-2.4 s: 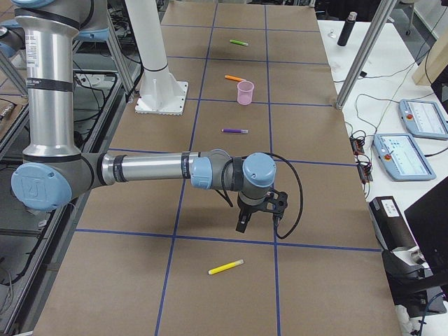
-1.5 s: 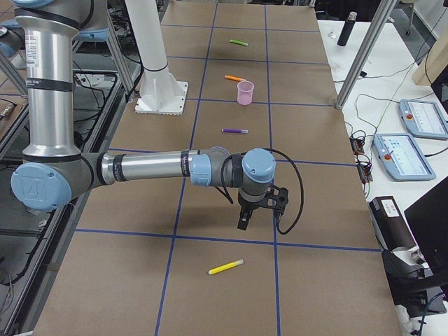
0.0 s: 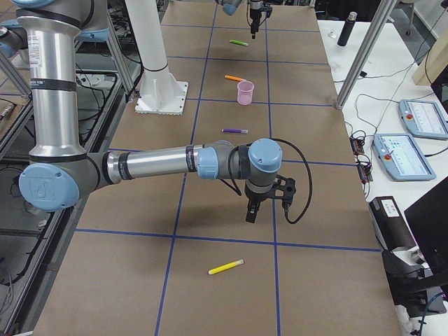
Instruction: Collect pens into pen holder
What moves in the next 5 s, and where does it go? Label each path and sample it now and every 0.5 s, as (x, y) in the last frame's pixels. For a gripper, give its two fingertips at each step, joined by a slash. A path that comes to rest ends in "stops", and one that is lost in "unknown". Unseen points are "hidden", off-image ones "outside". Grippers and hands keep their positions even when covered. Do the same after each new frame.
green pen: (239, 43) (239, 43) (239, 43) (239, 43) (239, 43) (239, 43) (240, 41) (242, 39) (249, 39) (263, 41) (273, 44)
robot's left gripper: (257, 34)/(253, 40) (251, 38)/(247, 44) (249, 40)/(245, 46) (246, 41)/(243, 48) (245, 43)/(242, 48) (244, 44)/(242, 48) (243, 46)/(242, 47) (244, 44)/(243, 45) (257, 40)/(256, 41) (273, 39)/(273, 40) (280, 43)/(280, 44)
robot's right gripper: (256, 195)/(251, 218) (256, 195)/(251, 219) (256, 196)/(251, 219) (256, 196)/(251, 219) (256, 197)/(250, 220) (256, 198)/(250, 221) (256, 197)/(251, 220) (257, 197)/(252, 220) (258, 197)/(253, 219) (262, 195)/(258, 218) (260, 226)/(263, 250)

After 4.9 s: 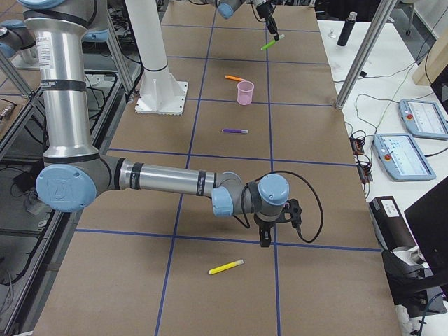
green pen: (272, 43) (274, 46) (275, 50) (276, 53) (276, 54) (276, 54) (271, 59) (263, 65) (258, 72) (252, 79) (250, 84)
yellow pen: (226, 267) (226, 267) (226, 267) (226, 267) (226, 267) (226, 267) (230, 264) (235, 258) (245, 248) (257, 235) (268, 218)
robot's left gripper: (278, 42)/(278, 42) (283, 46)/(283, 46) (283, 50)/(283, 51) (282, 52)/(282, 52) (282, 52)/(281, 52) (282, 52)/(281, 53) (281, 52)/(281, 53) (273, 60)/(272, 61) (259, 73)/(258, 74) (259, 78)/(258, 78) (257, 81)/(256, 82)
robot's right gripper: (261, 218)/(263, 242) (252, 239)/(259, 262) (237, 248)/(243, 272) (234, 251)/(241, 273) (232, 257)/(237, 274) (234, 259)/(238, 271) (237, 262)/(238, 266) (243, 253)/(245, 257) (256, 241)/(258, 245) (265, 230)/(267, 234) (271, 221)/(273, 225)

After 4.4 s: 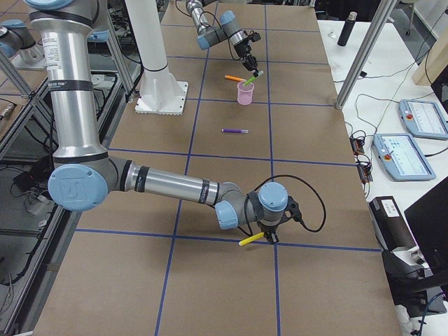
green pen: (253, 78) (250, 83) (248, 88) (246, 92) (246, 92) hidden hidden hidden hidden hidden hidden
yellow pen: (255, 237) (267, 220) (278, 202) (288, 182) (293, 152) (291, 131) (284, 117) (276, 103) (276, 101) (276, 98) (276, 97)
robot's left gripper: (259, 77)/(257, 78) (257, 81)/(256, 82) (257, 78)/(252, 81) (260, 71)/(254, 75) (262, 62)/(258, 67) (255, 64)/(252, 69) (248, 68)/(245, 74) (244, 74)/(240, 81) (244, 76)/(240, 83) (242, 78)/(240, 84) (241, 80)/(239, 84)
robot's right gripper: (264, 231)/(266, 235) (270, 222)/(272, 225) (279, 209)/(282, 212) (298, 175)/(300, 178) (305, 145)/(307, 148) (299, 120)/(301, 123) (291, 106)/(292, 109) (284, 97)/(285, 100) (282, 91)/(283, 94) stops

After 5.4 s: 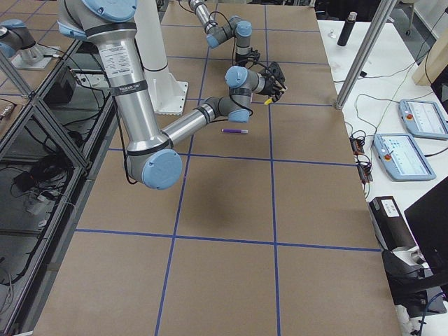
yellow pen: (275, 97) (274, 87) (266, 79) (258, 78) (252, 84) (247, 90) hidden hidden hidden hidden hidden
robot's left gripper: (241, 81)/(240, 83) (248, 75)/(247, 76) (261, 62)/(260, 63) (265, 57)/(264, 59) (266, 57)/(265, 59) (266, 56)/(266, 58) (272, 53)/(271, 54) (276, 49)/(276, 49) (269, 55)/(268, 55) (263, 62)/(262, 62) (262, 64)/(261, 63)
robot's right gripper: (281, 90)/(283, 93) (281, 83)/(282, 86) (272, 72)/(273, 75) (260, 71)/(261, 73) (251, 73)/(253, 75) (247, 71)/(251, 79) (248, 68)/(252, 82) (253, 88)/(253, 102) (248, 113)/(246, 125) (245, 124)/(244, 135) (243, 127)/(243, 137)

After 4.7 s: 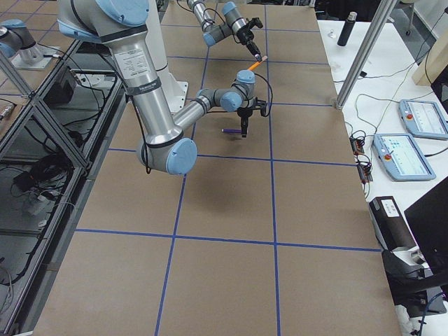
orange pen: (257, 64) (256, 64) (256, 65) (256, 65) (256, 65) (256, 65) (256, 65) (256, 65) hidden hidden (255, 77)
purple pen: (235, 131) (235, 131) (235, 131) (235, 131) (235, 131) (235, 131) (235, 131) (235, 131) (239, 125) (244, 118) (249, 113)
robot's left gripper: (262, 63)/(261, 63) (262, 64)/(261, 64) (262, 64)/(261, 64) (262, 65)/(261, 64) (262, 65)/(261, 64) (262, 65)/(261, 64) (262, 65)/(261, 64) (262, 65)/(261, 64) (262, 65)/(261, 65) (261, 70)/(260, 70) (261, 76)/(260, 76)
robot's right gripper: (245, 126)/(244, 137) (243, 127)/(242, 135) (242, 130)/(242, 132) (243, 128)/(243, 133) (243, 128)/(243, 134) (243, 128)/(243, 134) (242, 129)/(242, 135) (242, 131)/(242, 133) (245, 127)/(244, 129) (252, 116)/(252, 118) (256, 113)/(256, 115)

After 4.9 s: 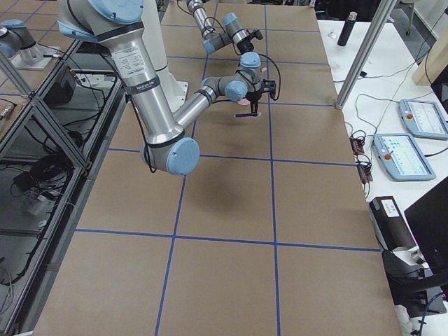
orange pen: (256, 76) (252, 82) (248, 89) (245, 93) stops
purple pen: (248, 115) (251, 110) (255, 105) (260, 97) (265, 86) (259, 82) (253, 77) (251, 78) (249, 84) (247, 88) (246, 93)
robot's left gripper: (262, 75)/(261, 74) (258, 78)/(257, 78) (255, 80)/(254, 80) (254, 76)/(249, 75) (262, 66)/(258, 65) (269, 51)/(268, 51) (270, 49)/(269, 49) (270, 48)/(269, 49) (270, 48)/(269, 49) (269, 49)/(268, 50) (271, 46)/(270, 47)
robot's right gripper: (255, 114)/(255, 116) (257, 112)/(257, 114) (258, 106)/(258, 108) (270, 93)/(271, 95) (271, 81)/(272, 84) (264, 69)/(265, 71) (257, 69)/(258, 72) (255, 73)/(256, 75) (252, 78)/(253, 80) (249, 72)/(251, 78) (247, 63)/(252, 76)

